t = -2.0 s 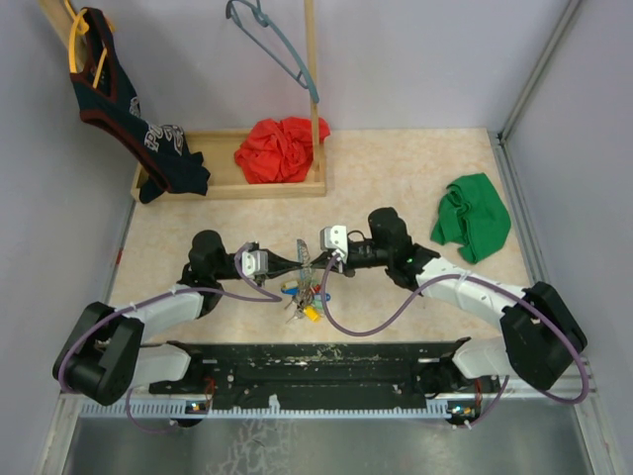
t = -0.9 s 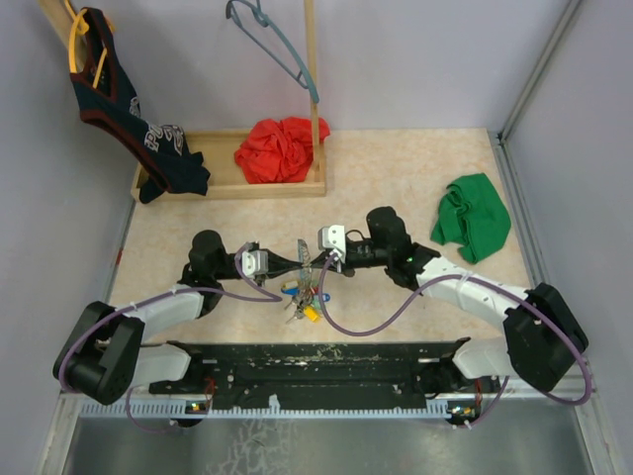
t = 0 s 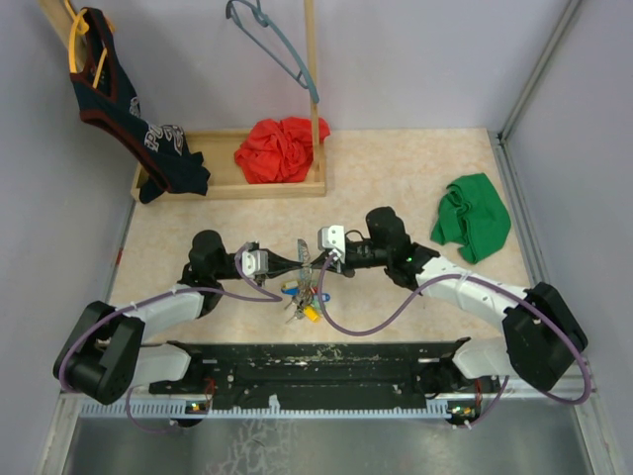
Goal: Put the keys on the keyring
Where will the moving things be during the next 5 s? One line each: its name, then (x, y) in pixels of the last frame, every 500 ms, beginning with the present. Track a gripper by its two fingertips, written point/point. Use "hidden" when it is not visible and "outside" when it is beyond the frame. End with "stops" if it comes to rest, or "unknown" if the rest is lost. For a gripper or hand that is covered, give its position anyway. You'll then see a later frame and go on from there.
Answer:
robot's left gripper: (302, 265)/(302, 265) (302, 265)/(302, 265) (303, 265)/(303, 265) (303, 266)/(303, 266) (303, 265)/(303, 265) (303, 265)/(303, 265) (302, 265)/(302, 265) (302, 263)/(302, 263) (303, 259)/(303, 259) (304, 256)/(304, 256) (304, 251)/(304, 251)

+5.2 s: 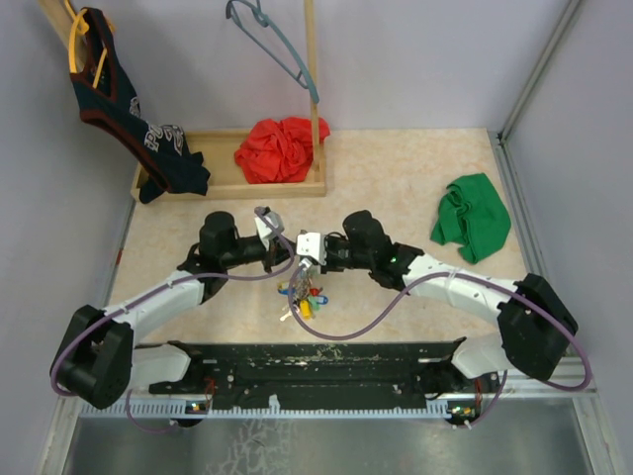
robot's left gripper: (303, 248)/(303, 248) (302, 243)/(302, 243) (297, 235)/(301, 242) (304, 248)/(306, 261) (311, 253)/(311, 261) (311, 254)/(311, 254) (309, 253)/(309, 253) (306, 247)/(308, 253) (310, 247)/(311, 260) (314, 257)/(314, 259) (315, 259)/(315, 259)
robot's right gripper: (308, 255)/(308, 254) (310, 251)/(310, 250) (315, 255)/(316, 254) (315, 255)/(315, 253) (314, 256)/(314, 255) (316, 256)/(316, 255) (313, 259)/(313, 258) (318, 255)/(318, 254) (317, 256)/(317, 255) (316, 258)/(316, 256) (323, 261)/(323, 259)

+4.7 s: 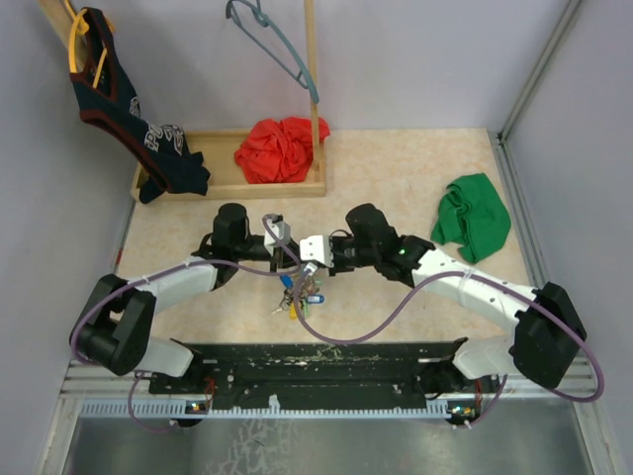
large keyring with blue handle and tagged keys: (305, 281) (305, 280) (305, 280) (305, 280) (306, 280) (307, 280) (305, 281) (313, 289) stops
robot's left gripper: (314, 259)/(314, 259) (313, 258)/(313, 258) (312, 256)/(312, 256) (310, 255)/(310, 255) (310, 256)/(310, 256) (310, 258)/(310, 258) (310, 259)/(310, 259) (309, 257)/(309, 257) (311, 252)/(313, 258) (312, 242)/(318, 246) (291, 246)/(299, 249)
robot's right gripper: (318, 257)/(318, 256) (322, 262)/(322, 260) (316, 264)/(316, 263) (321, 273)/(321, 264) (330, 253)/(333, 245) (321, 253)/(323, 246) (316, 250)/(317, 248) (317, 249)/(318, 248) (335, 250)/(338, 246) (331, 250)/(337, 243) (323, 255)/(330, 251)

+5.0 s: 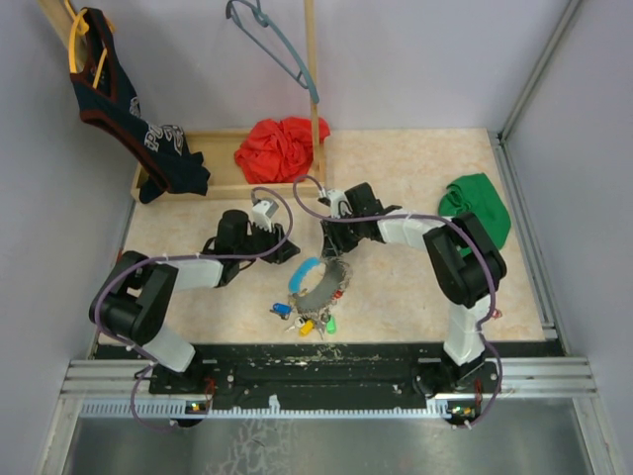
large keyring with blue handle and tagged keys: (315, 291) (315, 291) (314, 287) (312, 274) (311, 241) (310, 249) (310, 261) (309, 264) (311, 266) (313, 269) (313, 272)
robot's left gripper: (291, 246)/(299, 249) (291, 246)/(298, 249) (292, 244)/(299, 249) (296, 244)/(301, 251) (288, 227)/(292, 238) (297, 238)/(299, 248) (309, 238)/(310, 247) (313, 247)/(313, 247) stops
robot's right gripper: (323, 255)/(330, 250) (321, 257)/(323, 256) (320, 254)/(321, 254) (317, 240)/(317, 239) (314, 219)/(314, 218) (314, 239)/(314, 238) (313, 243)/(313, 242) (313, 244)/(313, 242) (318, 248)/(318, 243) (314, 245)/(315, 239) (310, 247)/(310, 243)

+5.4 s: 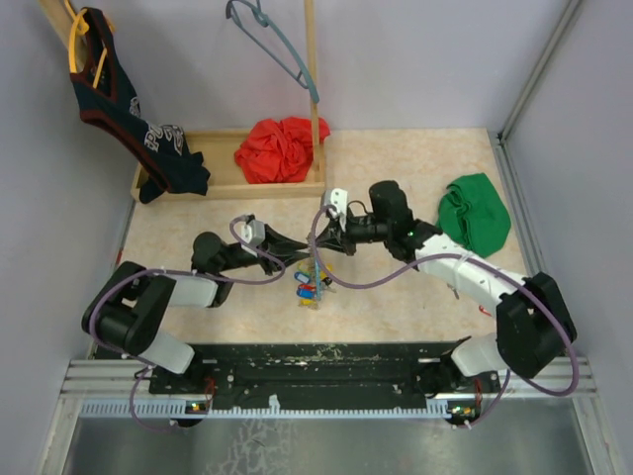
large keyring with blue handle and tagged keys: (314, 274) (315, 280) (316, 283) stops

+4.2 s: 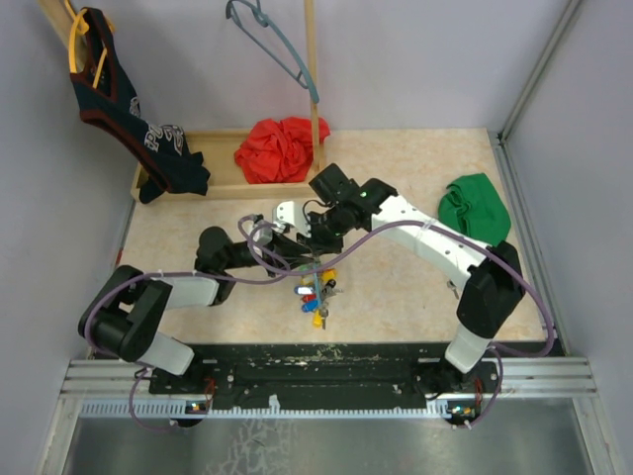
large keyring with blue handle and tagged keys: (318, 286) (318, 287) (318, 287) (318, 288) (318, 288) (318, 288) (319, 292) (322, 299) stops
robot's left gripper: (313, 252)/(314, 259) (313, 253)/(314, 256) (314, 253)/(314, 258) (313, 253)/(314, 259) (313, 256)/(313, 257) (313, 257)/(313, 257) (313, 263)/(313, 263) stops
robot's right gripper: (314, 255)/(313, 254) (317, 256)/(317, 255) (315, 254)/(315, 253) (314, 254)/(314, 252) (314, 254)/(314, 253) (313, 256)/(313, 252) (330, 253)/(331, 246) (317, 261)/(318, 254) (317, 265)/(317, 259) stops

